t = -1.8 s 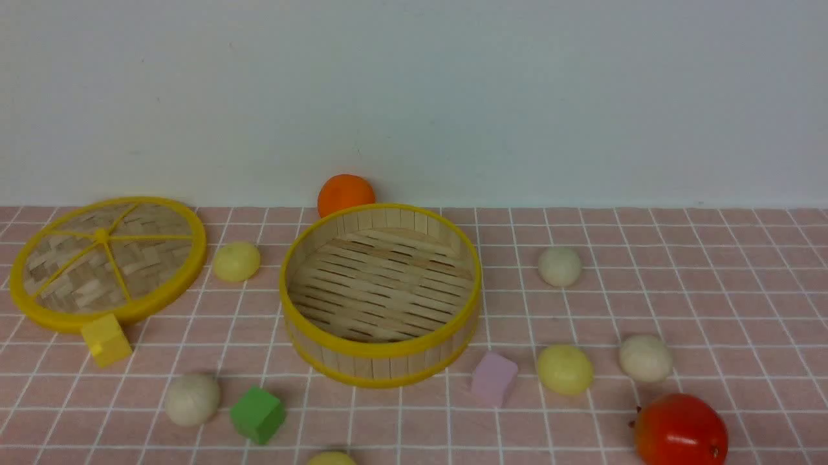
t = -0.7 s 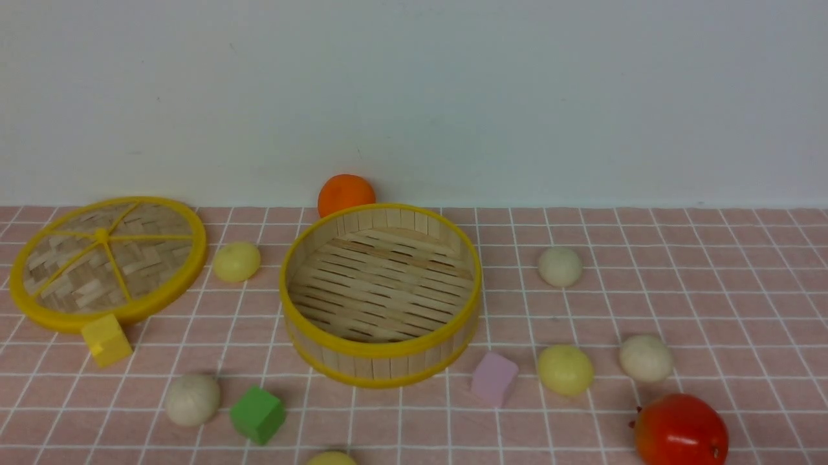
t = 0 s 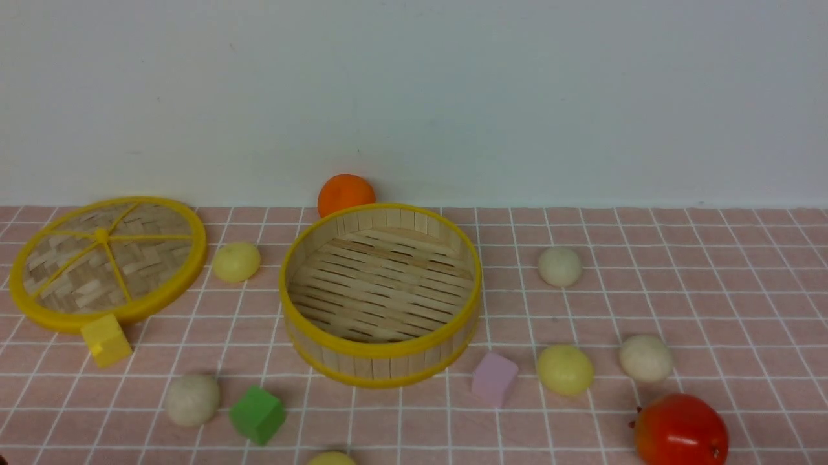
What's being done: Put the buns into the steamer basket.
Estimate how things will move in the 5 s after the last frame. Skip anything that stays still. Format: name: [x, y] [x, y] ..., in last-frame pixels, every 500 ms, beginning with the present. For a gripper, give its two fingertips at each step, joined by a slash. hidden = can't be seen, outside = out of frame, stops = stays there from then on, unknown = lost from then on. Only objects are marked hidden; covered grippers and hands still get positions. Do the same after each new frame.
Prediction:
white bun: [192, 400] [192, 400] [192, 400] [192, 400] [192, 400] [192, 400] [193, 401] [238, 370] [296, 330] [331, 305] [332, 305]
robot's left gripper: outside outside outside [67, 346]/[96, 330] [160, 356]/[188, 348] [175, 378]/[201, 370] [185, 388]/[211, 381] [201, 367]/[202, 367] [319, 217]/[321, 216] [300, 250]/[336, 241] [213, 209]/[240, 201]

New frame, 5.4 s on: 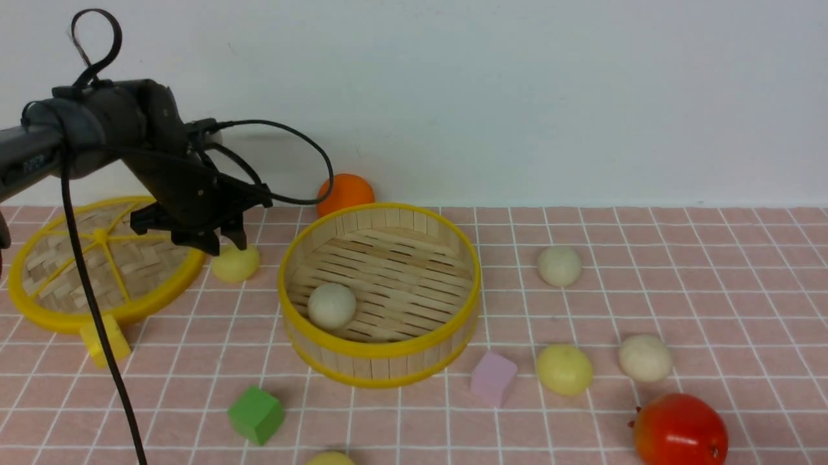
yellow bun: [237, 262] [235, 264] [311, 216] [339, 255] [342, 265] stops
yellow bun: [331, 464] [331, 464] [331, 464] [331, 464] [331, 464] [331, 464] [331, 464] [331, 464] [389, 320] stops
robot's left gripper: [224, 241]/[249, 234] [237, 243]/[238, 242] [320, 160]/[321, 159] [333, 213]/[349, 208] [272, 181]/[315, 176] [322, 427]/[359, 436] [322, 446]/[355, 455] [332, 463]/outside [401, 285]/[403, 285] [400, 301]/[412, 305] [248, 129]/[300, 130]

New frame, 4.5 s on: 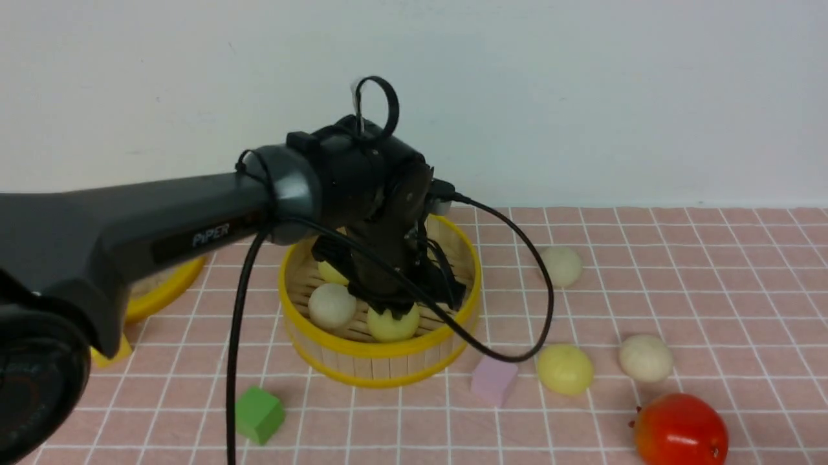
robot's left gripper: [398, 301]/[413, 305] [226, 113]/[278, 111] outside outside outside outside outside stops
robot's right gripper: outside outside outside outside outside outside outside outside outside [755, 301]/[783, 310] [560, 335]/[584, 334]

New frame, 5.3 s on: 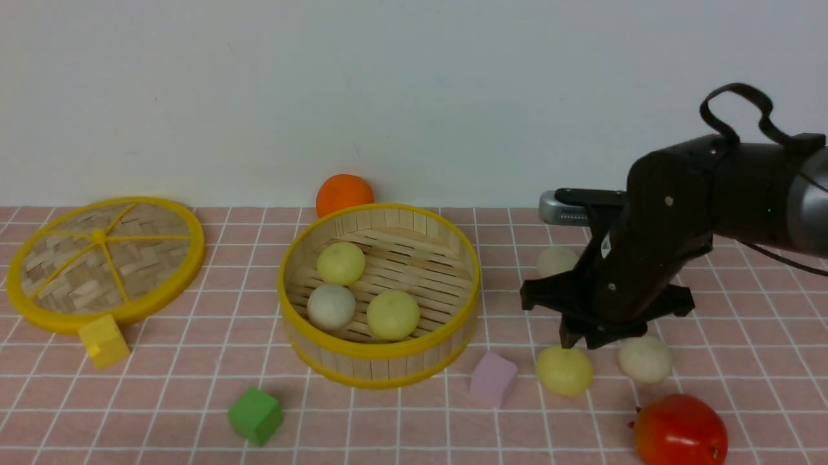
yellow bun: [565, 369] [566, 368] [567, 367] [517, 339] [466, 311] [446, 300] stops
white bun: [559, 266] [559, 266] [559, 266] [559, 266] [559, 266] [559, 266] [559, 266] [535, 249] [475, 206] [438, 209] [414, 244]
robot's right gripper: [562, 342]/[586, 340] [550, 355]/[574, 355] [566, 351]/[568, 351] [449, 248]/[451, 248] [437, 287]/[444, 287] [490, 224]/[524, 221] [546, 253]/[572, 254] [553, 253]/[574, 255] [536, 222]/[538, 222] [404, 232]/[406, 232] [392, 242]/[408, 244]

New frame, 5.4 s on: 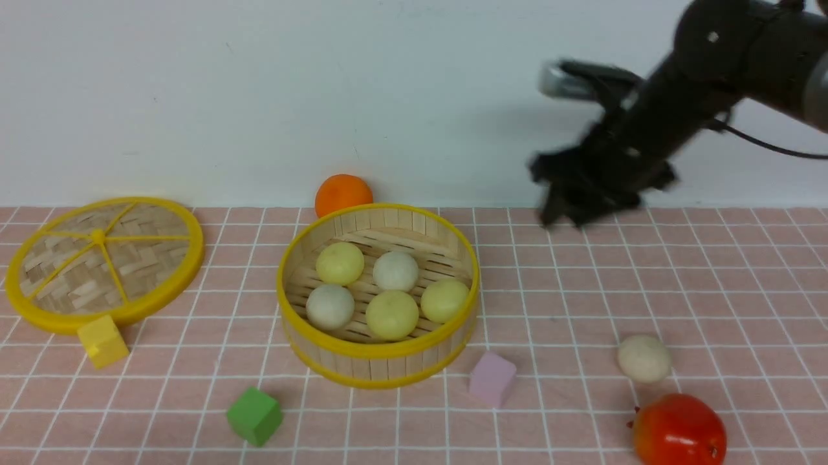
white bun: [646, 358] [646, 358] [648, 360] [646, 358] [552, 269] [434, 238] [437, 252] [441, 265] stops
robot's right gripper: [542, 225]/[572, 224] [628, 333]/[653, 330] [628, 347]/[655, 343] [634, 350]/[649, 350] [538, 228]/[541, 228] [434, 233]/[436, 232] [440, 242]/[445, 241] [491, 131]/[538, 119] [738, 201]/[738, 201] [720, 383]/[720, 383] outside

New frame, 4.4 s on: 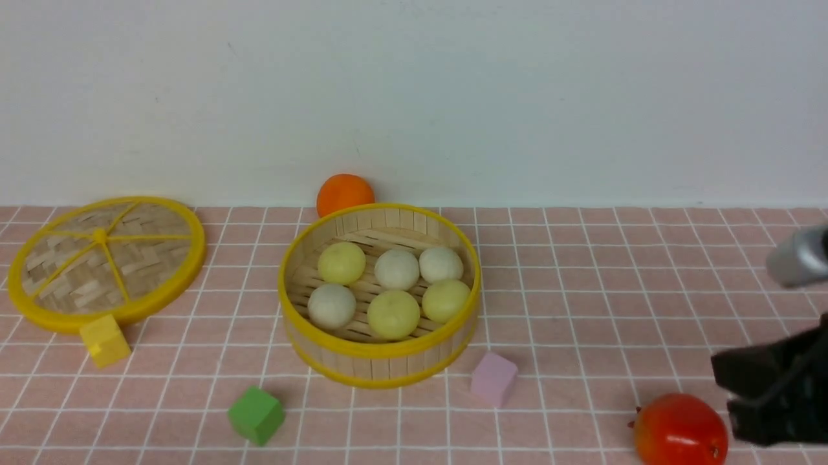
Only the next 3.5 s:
robot's right gripper: [717, 363]/[717, 363] outside outside outside stops

